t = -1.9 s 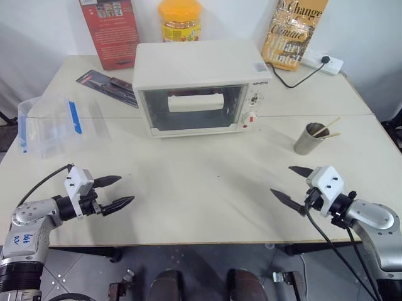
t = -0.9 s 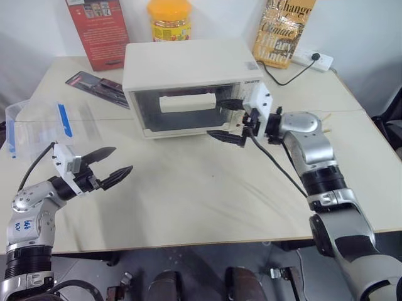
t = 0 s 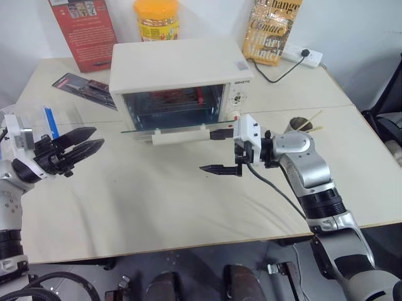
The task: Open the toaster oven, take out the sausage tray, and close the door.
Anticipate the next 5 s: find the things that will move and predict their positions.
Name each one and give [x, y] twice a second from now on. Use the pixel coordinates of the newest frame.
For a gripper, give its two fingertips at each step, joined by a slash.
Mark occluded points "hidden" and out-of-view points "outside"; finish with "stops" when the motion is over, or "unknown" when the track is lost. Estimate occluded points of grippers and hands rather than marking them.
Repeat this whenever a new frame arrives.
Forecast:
glass toaster oven door with white handle: [180, 130] [182, 131] [186, 140] [192, 151] [188, 156] [184, 158] stops
metal baking tray: [176, 99] [176, 99] [182, 99] [188, 98] [184, 98] [178, 99] [177, 99] [174, 100] [174, 103] [175, 105] [176, 106]
red sausage: [166, 91] [166, 91] [172, 90] [178, 90] [175, 90] [168, 91] [167, 91] stops
red sausage: [167, 95] [168, 95] [173, 94] [180, 94] [176, 94] [169, 95] [168, 95] [166, 95] [165, 97] [167, 99] [167, 100]
red sausage: [199, 93] [200, 93] [205, 93] [212, 93] [208, 93] [201, 93] [200, 93] [198, 94] [198, 98] [201, 99] [202, 102]
left gripper: [97, 129]/[105, 140] [129, 124]/[131, 129] [143, 138]/[143, 141] [152, 155]/[153, 158] [150, 147]/[152, 153] [122, 127]/[141, 140] [113, 123]/[134, 136] [126, 116]/[145, 129] [132, 109]/[150, 121] stops
right gripper: [204, 135]/[199, 167] [206, 137]/[201, 169] [216, 134]/[208, 165] [229, 129]/[217, 159] [212, 128]/[197, 149] [191, 109]/[185, 122] [185, 105]/[183, 114] [182, 107]/[182, 112] [181, 114]/[183, 118] [183, 110]/[184, 121] [185, 114]/[186, 123]

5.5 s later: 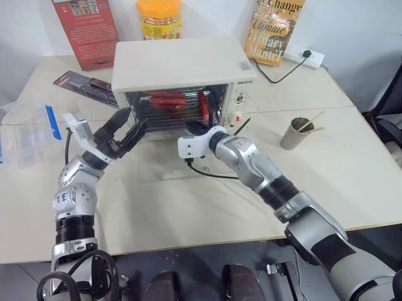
metal baking tray: [177, 108] [179, 120] [182, 127] [181, 140] [177, 146] [175, 150] [177, 155] [178, 162] [181, 169] [176, 176] [152, 179]
red sausage: [165, 94] [167, 105] [169, 110] [165, 123] [158, 130] [157, 135] [160, 141] [166, 162] [169, 168] [163, 175] [141, 180]
red sausage: [168, 101] [170, 112] [171, 117] [167, 130] [163, 137] [161, 142] [166, 149] [173, 179] [176, 185] [172, 191] [155, 194]
red sausage: [203, 106] [207, 116] [211, 121] [209, 130] [205, 132] [206, 135] [208, 141] [207, 148] [210, 156] [202, 164] [178, 160]
left gripper: [131, 107]/[148, 120] [126, 122]/[142, 135] [110, 137]/[128, 151] [115, 150]/[131, 161] [135, 159]/[139, 165] [146, 159]/[144, 163] [147, 160]/[144, 164] [146, 166]/[144, 171] [152, 173]/[149, 177] [146, 181]/[143, 184] [125, 190]/[123, 194]
right gripper: [187, 122]/[187, 126] [189, 134]/[191, 137] [193, 141]/[195, 144] [192, 151]/[194, 155] [191, 156]/[193, 160] [191, 161]/[193, 164] [193, 167]/[195, 171] [194, 166]/[196, 182] [196, 157]/[201, 193] [215, 167]/[218, 202] [237, 172]/[238, 190]

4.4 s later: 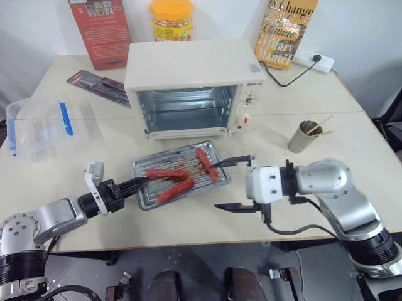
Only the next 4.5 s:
glass toaster oven door with white handle: [191, 156] [191, 156] [190, 156] [189, 154] [187, 125] [187, 110] [187, 110] [195, 110] stops
metal baking tray: [181, 175] [156, 178] [127, 181] [86, 191] [94, 202] [148, 195] [196, 182] [203, 179] [201, 179] [199, 179]
red sausage: [167, 174] [145, 179] [119, 183] [80, 197] [85, 206] [136, 187] [181, 183] [195, 170] [196, 167] [197, 164]
red sausage: [175, 191] [158, 193] [138, 195] [104, 202] [105, 212] [153, 211] [190, 201] [197, 187] [196, 180] [195, 173]
red sausage: [207, 164] [183, 161] [154, 156] [111, 161] [118, 172] [184, 171] [231, 174] [239, 179] [236, 180] [234, 182]
left gripper: [150, 179]/[148, 182] [129, 188]/[127, 192] [103, 197]/[103, 202] [67, 215]/[68, 219] [73, 223]/[73, 228] [119, 204]/[117, 209] [161, 184]/[158, 187] [172, 177]/[170, 181] [148, 167]/[152, 177] [123, 157]/[134, 173]
right gripper: [210, 166]/[214, 205] [233, 171]/[234, 192] [245, 177]/[245, 181] [224, 168]/[224, 170] [218, 127]/[219, 130] [220, 103]/[222, 107] [244, 156]/[244, 178] [286, 169]/[283, 198] stops

